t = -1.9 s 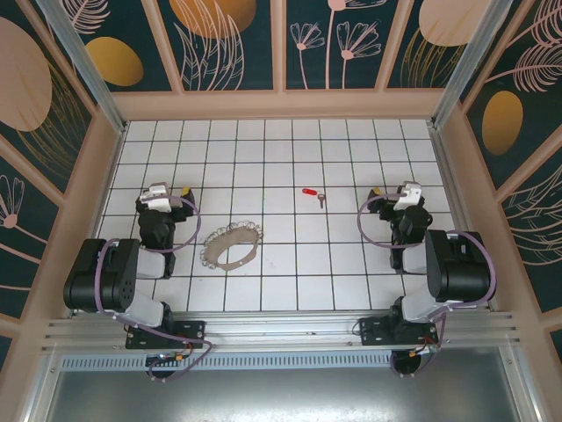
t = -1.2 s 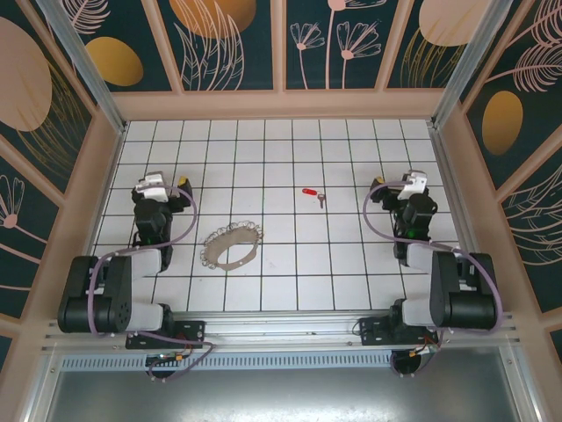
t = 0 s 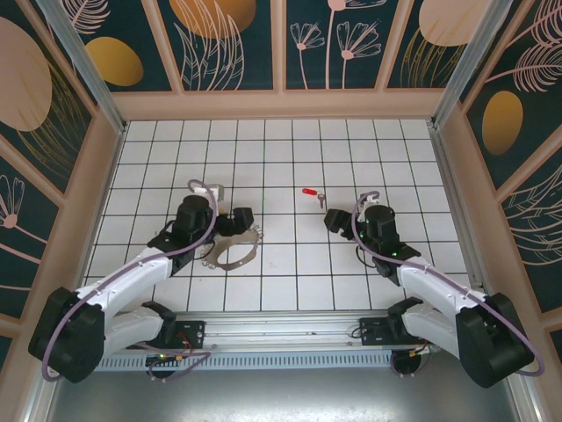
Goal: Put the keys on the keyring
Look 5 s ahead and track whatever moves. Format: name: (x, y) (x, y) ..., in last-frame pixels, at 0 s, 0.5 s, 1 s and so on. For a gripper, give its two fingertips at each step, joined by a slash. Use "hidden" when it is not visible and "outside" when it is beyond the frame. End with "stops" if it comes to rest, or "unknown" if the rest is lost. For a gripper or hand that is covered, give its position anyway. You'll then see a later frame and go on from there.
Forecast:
metal key holder with rings: (232, 245) (232, 245) (232, 245) (232, 245) (232, 245) (232, 245) (232, 245) (232, 245) (233, 246) (237, 246) (263, 229)
robot's left gripper: (224, 212)/(249, 211) (238, 228)/(261, 232) (251, 236)/(264, 240) (252, 239)/(262, 243) (251, 241)/(261, 245) (253, 239)/(264, 243) (255, 239)/(264, 242) (255, 242)/(262, 244) (258, 243)/(261, 244) (260, 241)/(260, 241) (275, 213)/(275, 213)
robot's right gripper: (329, 213)/(349, 218) (326, 216)/(345, 222) (326, 219)/(346, 226) (325, 220)/(345, 227) (324, 220)/(344, 227) (323, 221)/(343, 227) (323, 220)/(343, 227) (322, 221)/(342, 228) (320, 218)/(344, 227) (315, 216)/(335, 222) (301, 215)/(312, 213)

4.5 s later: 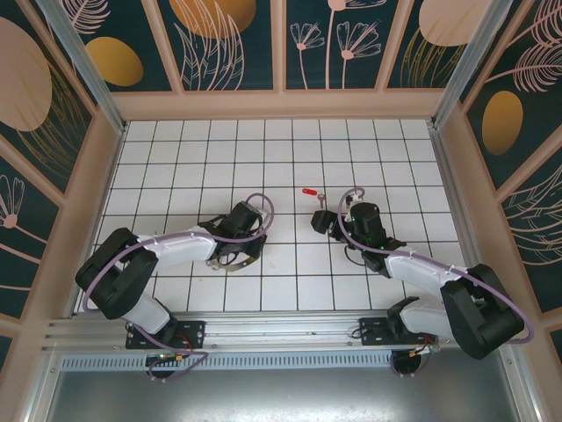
metal key holder with rings: (235, 247) (262, 231) (289, 222) (304, 221) (306, 222) (304, 224) (302, 226) (301, 225) (302, 222) (303, 213) (302, 201)
robot's left gripper: (260, 242)/(260, 242) (274, 215)/(274, 215) (288, 202)/(288, 202) (297, 201)/(297, 201) (301, 204)/(301, 204) (301, 204)/(301, 204) (300, 203)/(300, 203) (300, 203)/(300, 203) (301, 201)/(301, 201) (292, 183)/(301, 194) (265, 162)/(284, 173)
robot's right gripper: (315, 216)/(336, 222) (301, 215)/(313, 213) (306, 202)/(312, 199) (304, 199)/(308, 195) (303, 199)/(306, 196) (304, 200)/(305, 198) (304, 200)/(305, 199) (304, 201)/(304, 200) (305, 202)/(305, 201) (306, 199)/(306, 199) (308, 187)/(308, 187)

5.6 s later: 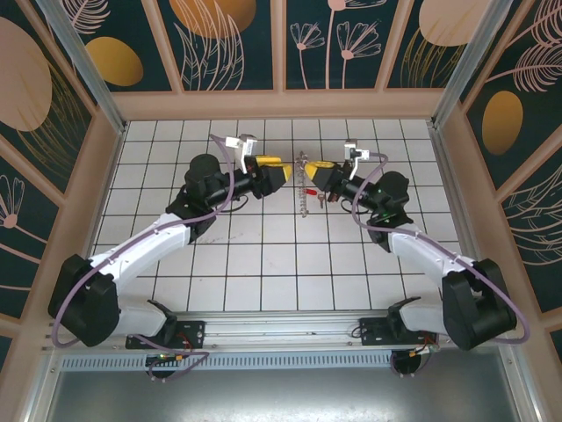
metal key holder with rings: (302, 185) (293, 184) (310, 175) (306, 172) (299, 174) (292, 175) (292, 175) (292, 176) (299, 179) (305, 177) (304, 179)
robot's left gripper: (280, 161)/(289, 167) (288, 159)/(293, 161) (292, 146)/(296, 148) (295, 147)/(297, 149) (295, 147)/(297, 149) (292, 147)/(295, 148) (293, 147)/(296, 149) (294, 150)/(295, 151) (295, 153)/(295, 153) (297, 149)/(297, 149) (299, 154)/(299, 154)
robot's right gripper: (307, 165)/(307, 165) (304, 154)/(304, 154) (312, 146)/(312, 146) (306, 149)/(306, 149) (304, 149)/(304, 149) (304, 149)/(304, 149) (300, 150)/(300, 150) (299, 149)/(300, 149) (310, 145)/(312, 144) (319, 146)/(321, 145) (315, 154)/(317, 151)

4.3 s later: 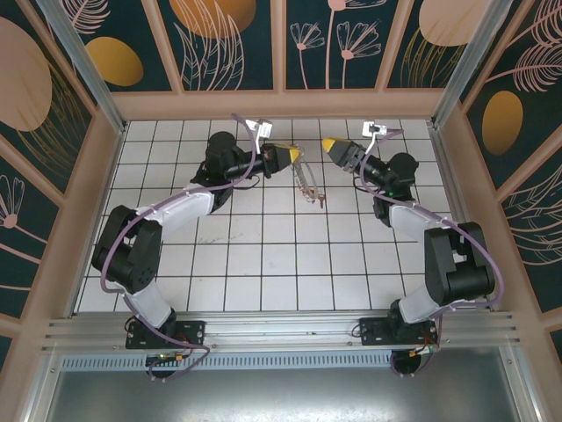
robot's left gripper: (296, 151)/(296, 151) (298, 152)/(298, 152) (300, 154)/(300, 154) (300, 154)/(300, 154) (301, 154)/(301, 154) (301, 154)/(301, 154) (301, 154)/(301, 154) (296, 147)/(301, 152) (288, 135)/(295, 141) (296, 139)/(299, 144) (298, 139)/(300, 144)
robot's right gripper: (324, 140)/(326, 139) (317, 150)/(319, 148) (311, 155)/(312, 153) (308, 154)/(309, 152) (309, 153)/(311, 149) (309, 153)/(310, 150) (307, 153)/(307, 152) (308, 153)/(308, 153) (314, 149)/(314, 149) (315, 143)/(315, 143) (310, 143)/(310, 143)

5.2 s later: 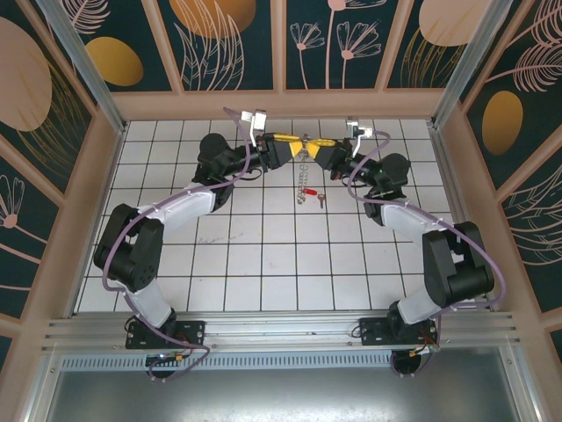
robot's right gripper: (308, 144)/(308, 143) (307, 143)/(307, 142) (307, 142)/(307, 142) (307, 142)/(307, 141) (307, 142)/(307, 142) (307, 142)/(307, 142) (306, 142)/(306, 142) (306, 141)/(306, 141) (326, 133)/(329, 129) (325, 140)/(327, 136) (311, 149)/(312, 143)

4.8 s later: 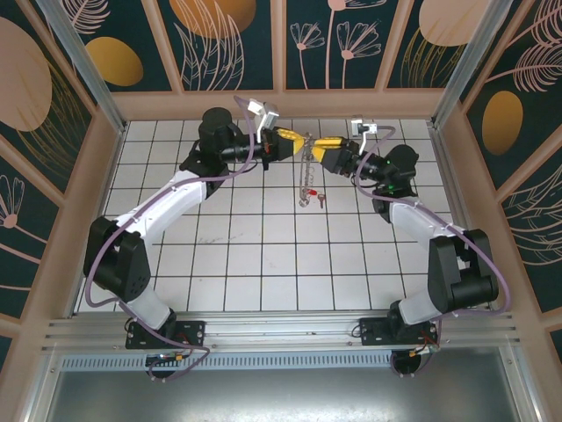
metal key holder with rings: (306, 171) (301, 171) (304, 172) (304, 171) (301, 163) (301, 166) (302, 172) (303, 169) (303, 168) (307, 171) (291, 178)
robot's left gripper: (301, 140)/(301, 140) (303, 139)/(303, 139) (304, 140)/(304, 140) (304, 139)/(304, 139) (304, 140)/(304, 140) (304, 140)/(304, 140) (303, 140)/(304, 143) (303, 140)/(304, 143) (304, 140)/(304, 140) (302, 143)/(302, 143) (288, 150)/(288, 150)
robot's right gripper: (314, 148)/(316, 142) (311, 148)/(313, 142) (311, 141)/(313, 135) (308, 142)/(309, 138) (308, 145)/(309, 142) (309, 142)/(309, 142) (308, 141)/(308, 141) (308, 140)/(308, 140) (308, 140)/(308, 140) (325, 137)/(329, 132) (348, 144)/(356, 148)

